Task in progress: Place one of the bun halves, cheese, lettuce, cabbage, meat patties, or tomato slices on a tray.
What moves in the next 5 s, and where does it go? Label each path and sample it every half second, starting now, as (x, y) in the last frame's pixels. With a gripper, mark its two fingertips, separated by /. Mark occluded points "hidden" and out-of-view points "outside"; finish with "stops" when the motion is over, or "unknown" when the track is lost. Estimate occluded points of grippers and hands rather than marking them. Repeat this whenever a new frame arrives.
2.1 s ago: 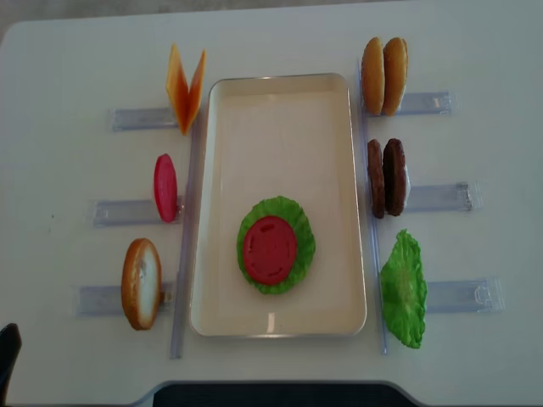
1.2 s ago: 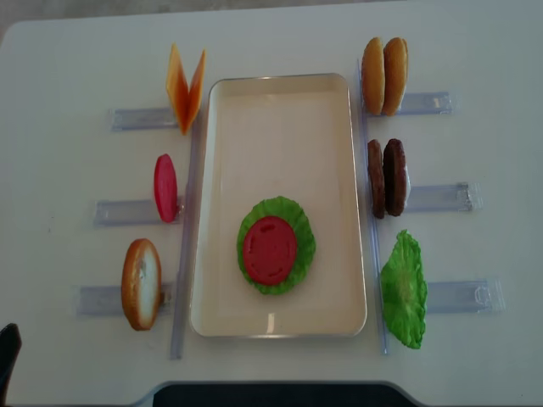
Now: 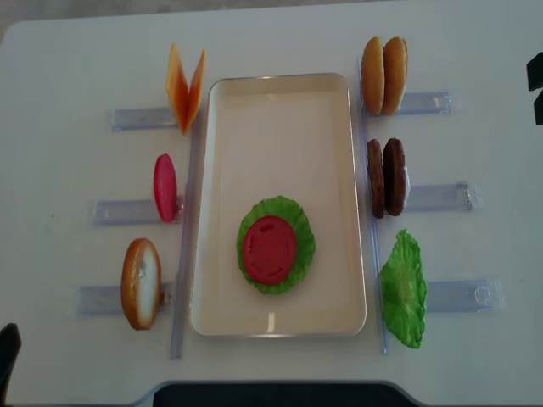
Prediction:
right gripper: outside (432, 162)/(456, 161) (393, 146)/(412, 144) (372, 129)/(408, 124) (371, 148)/(407, 144) (365, 159)/(399, 156) (361, 165)/(394, 162) (357, 171)/(389, 168) (357, 170)/(388, 168) (358, 172)/(390, 170) (359, 181)/(391, 178)

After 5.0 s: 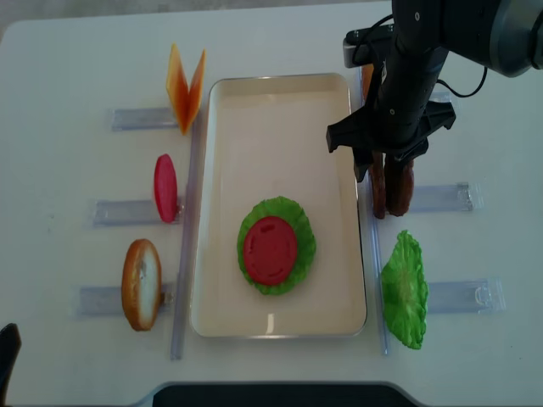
brown meat patty: (376, 179) (377, 179) (381, 179) (384, 149) (384, 156) (384, 173) (338, 279) (292, 284) (258, 278) (260, 260) (262, 242)
right gripper: (359, 181)/(391, 178) (366, 181)/(389, 178) (376, 178)/(387, 176) (380, 147)/(389, 146) (381, 153)/(389, 153) (382, 169)/(389, 169) (331, 277)/(326, 281) (294, 278)/(289, 283) (273, 266)/(270, 267) (274, 249)/(271, 249) (275, 232)/(272, 231)

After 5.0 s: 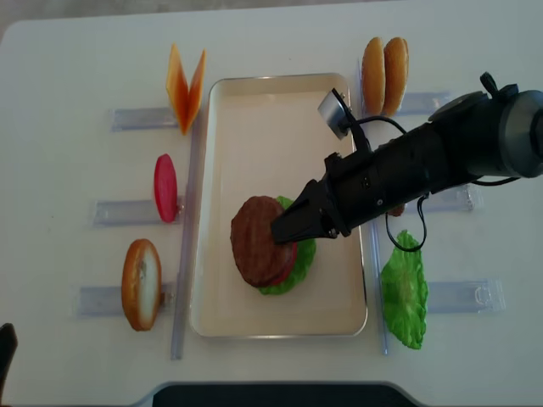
brown meat patty: (262, 242) (266, 240) (269, 239) (272, 238) (273, 237) (278, 240) stops
right gripper: (275, 232)/(272, 231) (278, 233)/(276, 231) (280, 234)/(279, 231) (282, 236)/(281, 231) (283, 235)/(279, 226) (296, 217)/(292, 208) (368, 195)/(358, 184) (497, 210)/(478, 193) outside outside outside

